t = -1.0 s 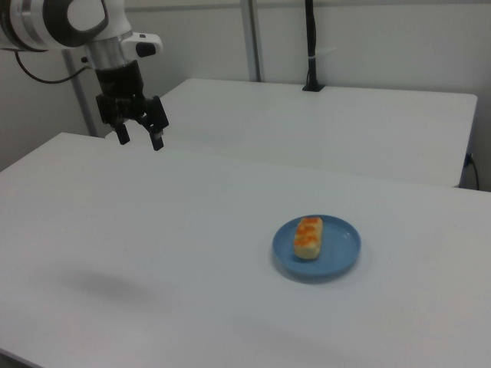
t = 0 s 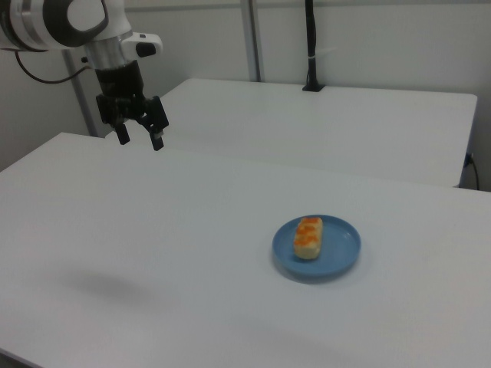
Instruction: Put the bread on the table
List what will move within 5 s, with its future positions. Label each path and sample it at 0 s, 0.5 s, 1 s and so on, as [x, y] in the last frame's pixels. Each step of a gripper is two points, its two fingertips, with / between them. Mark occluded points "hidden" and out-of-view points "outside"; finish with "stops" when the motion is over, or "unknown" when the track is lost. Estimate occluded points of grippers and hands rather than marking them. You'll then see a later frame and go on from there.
toasted bread roll: [308, 238] [308, 238] [308, 238] [308, 238] [308, 238] [308, 238] [295, 224] [276, 206] [259, 202] [243, 208] [227, 215]
gripper: [158, 149]/[127, 144] [167, 155]/[135, 151] [223, 174]/[189, 169] [295, 218]/[260, 211] [326, 236]/[291, 230] [329, 246]/[294, 240] [320, 247]/[303, 244] [306, 218]/[293, 216] [240, 213]/[228, 211] [235, 219]/[210, 216] [208, 178]/[179, 177]

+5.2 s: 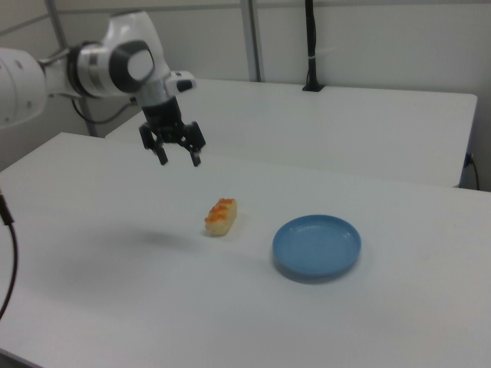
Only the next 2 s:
gripper: [196, 165]/[165, 164] [171, 141]/[139, 141] stops

